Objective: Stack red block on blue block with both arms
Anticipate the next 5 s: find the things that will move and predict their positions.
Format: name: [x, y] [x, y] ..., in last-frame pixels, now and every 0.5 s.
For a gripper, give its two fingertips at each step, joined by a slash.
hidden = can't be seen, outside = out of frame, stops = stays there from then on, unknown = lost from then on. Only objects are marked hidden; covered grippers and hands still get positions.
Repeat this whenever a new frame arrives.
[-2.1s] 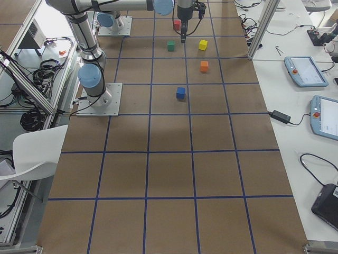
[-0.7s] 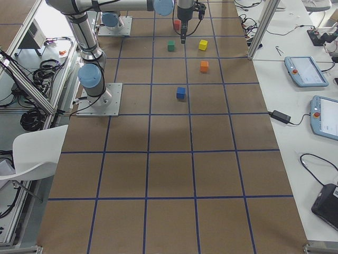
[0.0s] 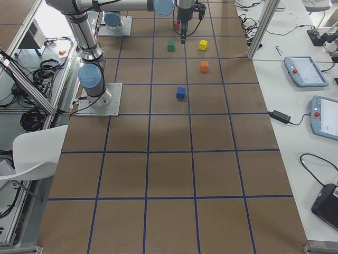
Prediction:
red block: [177, 25] hidden hidden hidden [183, 40] [182, 51] [181, 61] stops
left gripper: [178, 25]/[178, 22] [180, 25]/[180, 21] [182, 24]/[182, 20] [184, 23]/[184, 20] [183, 40]/[183, 36] [182, 53]/[182, 49] [180, 63]/[180, 59] [180, 63]/[180, 60] outside outside outside
right gripper: [183, 43]/[183, 39] [183, 43]/[183, 39] [183, 43]/[183, 39] [183, 43]/[183, 39] [183, 43]/[183, 39] [183, 43]/[183, 39] [183, 43]/[183, 39] [183, 44]/[183, 39] [181, 49]/[181, 44] [179, 54]/[180, 49] [178, 59]/[178, 54]

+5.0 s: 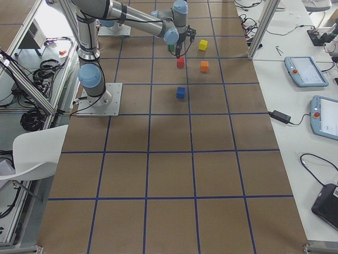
red block: [181, 62] [181, 62] [181, 62] [182, 60] [183, 64] [185, 71] [184, 78] [183, 84] [182, 87] stops
right gripper: [178, 58]/[178, 53] [177, 63]/[178, 58] [177, 65]/[179, 60] [180, 62]/[182, 58] [182, 67]/[183, 62] [183, 74]/[184, 69] [183, 80]/[183, 76] [182, 86]/[182, 82] [181, 89]/[181, 85] stops

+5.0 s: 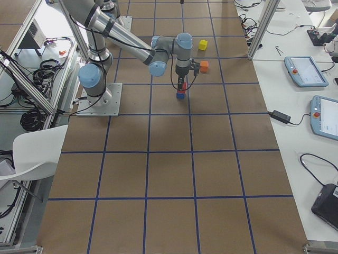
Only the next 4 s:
right gripper: [180, 91]/[181, 86] [180, 91]/[181, 85] [181, 90]/[181, 85] [179, 83]/[180, 78] [179, 75]/[179, 69] [181, 58]/[182, 52] [183, 49]/[183, 44] stops

